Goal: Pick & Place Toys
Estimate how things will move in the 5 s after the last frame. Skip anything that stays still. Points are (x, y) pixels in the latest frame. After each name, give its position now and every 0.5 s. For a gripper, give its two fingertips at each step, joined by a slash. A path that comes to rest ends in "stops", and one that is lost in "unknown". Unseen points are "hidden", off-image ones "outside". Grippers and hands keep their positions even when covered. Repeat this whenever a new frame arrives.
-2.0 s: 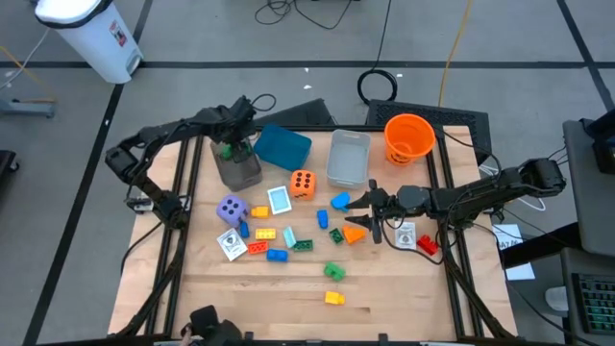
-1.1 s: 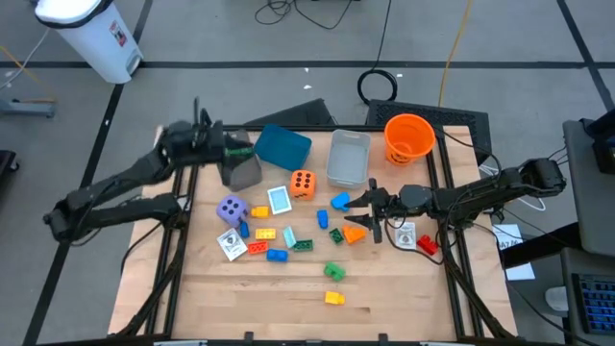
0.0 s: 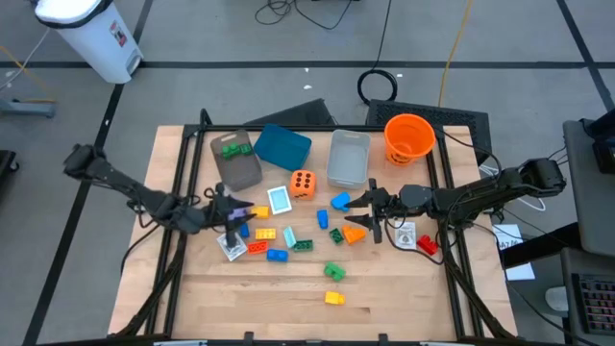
robot's left gripper: (255, 205)/(257, 214) (244, 199)/(247, 208) (245, 207)/(248, 216) (245, 207)/(248, 217) (254, 218)/(255, 228) (254, 217)/(256, 228) (243, 212)/(245, 221) (238, 201)/(239, 211) (222, 195)/(229, 201) (217, 208)/(222, 210) (218, 200)/(222, 203)

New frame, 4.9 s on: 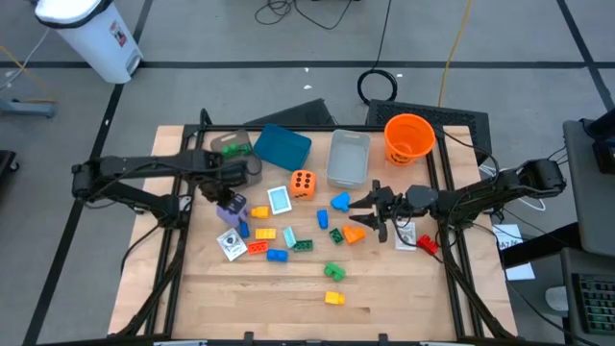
robot's left gripper: (218, 202)/(222, 204) (219, 196)/(223, 199) (219, 195)/(225, 199) (224, 194)/(230, 198) (224, 192)/(231, 196) (219, 190)/(233, 198) (217, 196)/(238, 207) (217, 201)/(237, 213) stops

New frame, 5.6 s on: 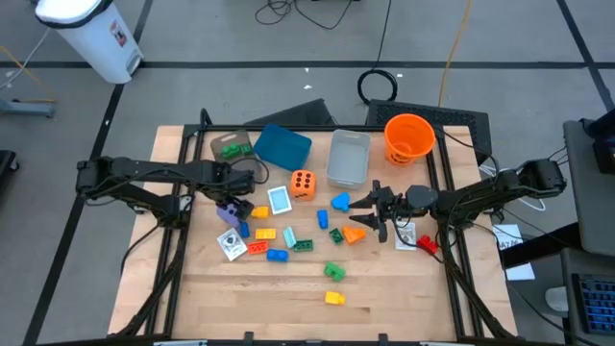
purple foam die: (232, 211) (232, 211) (234, 212) (246, 210) (262, 181) (267, 147) (267, 134) (268, 135) (267, 137) stops
yellow toy block: (259, 211) (259, 211) (262, 212) (270, 216) stops
robot's left gripper: (224, 203)/(242, 215) (225, 202)/(242, 214) (226, 204)/(241, 213) (238, 201)/(252, 209) (254, 167)/(268, 176) (260, 135)/(274, 145) (259, 122)/(273, 130) (261, 126)/(275, 134) (259, 128)/(274, 136) (260, 133)/(274, 140) (259, 133)/(274, 141)

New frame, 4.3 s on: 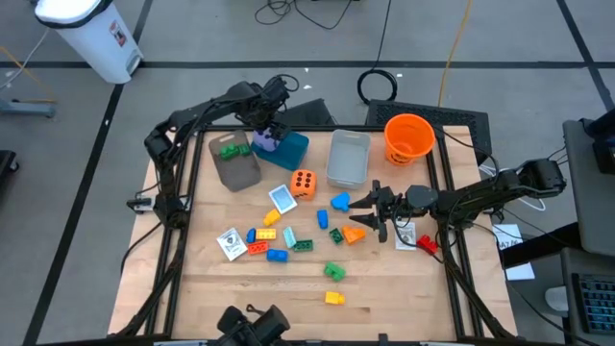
robot's left gripper: (259, 128)/(274, 136) (260, 133)/(274, 141) (258, 133)/(276, 142) (258, 133)/(276, 142) (264, 108)/(282, 119) (294, 137)/(308, 152) (308, 182)/(310, 204) (307, 199)/(305, 223) (306, 204)/(304, 229) (307, 201)/(306, 225) (284, 139)/(299, 154)

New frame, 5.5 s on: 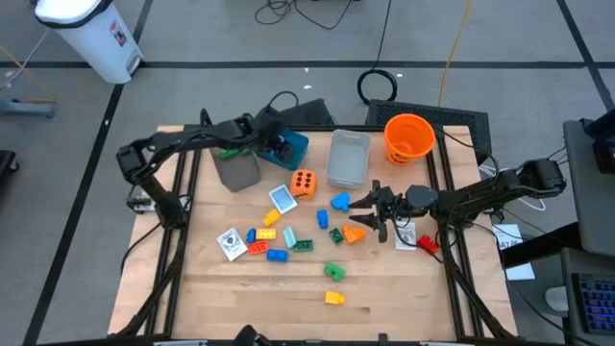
robot's left gripper: (281, 140)/(290, 147) (284, 144)/(292, 150) (282, 136)/(290, 143) (280, 141)/(288, 148) (278, 136)/(287, 144) (295, 134)/(302, 143) (298, 153)/(303, 163) (288, 184)/(288, 199) stops
robot's right gripper: (348, 216)/(348, 207) (348, 216)/(348, 207) (348, 216)/(348, 207) (348, 216)/(348, 207) (348, 216)/(348, 207) (348, 216)/(348, 207) (348, 216)/(348, 207) (349, 214)/(348, 205) (351, 209)/(349, 200) (341, 220)/(342, 211) (352, 235)/(351, 225)

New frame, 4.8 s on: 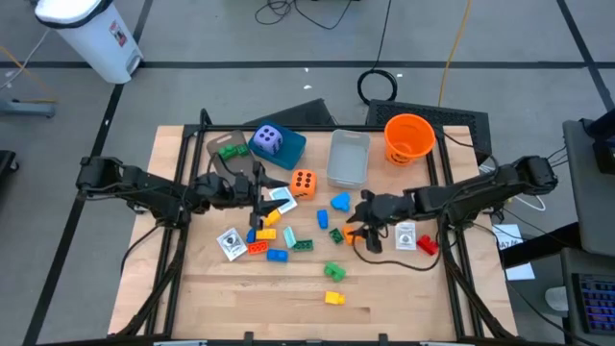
orange toy block: (354, 234) (354, 234) (354, 234) (354, 234) (354, 234) (353, 233) (351, 232) (349, 231) (348, 222) (342, 203) (338, 188)
robot's left gripper: (290, 185)/(289, 200) (290, 185)/(290, 200) (291, 185)/(291, 199) (291, 185)/(291, 199) (291, 185)/(291, 200) (291, 186)/(292, 200) (291, 186)/(292, 200) (292, 186)/(292, 200) (291, 185)/(292, 199) (290, 173)/(291, 184) (307, 172)/(310, 179)
robot's right gripper: (348, 233)/(347, 223) (355, 236)/(354, 226) (355, 233)/(355, 230) (356, 240)/(355, 227) (359, 245)/(357, 227) (358, 240)/(356, 227) (354, 235)/(353, 230) (353, 234)/(353, 229) (354, 227)/(354, 221) (345, 202)/(345, 196) (339, 186)/(341, 181)

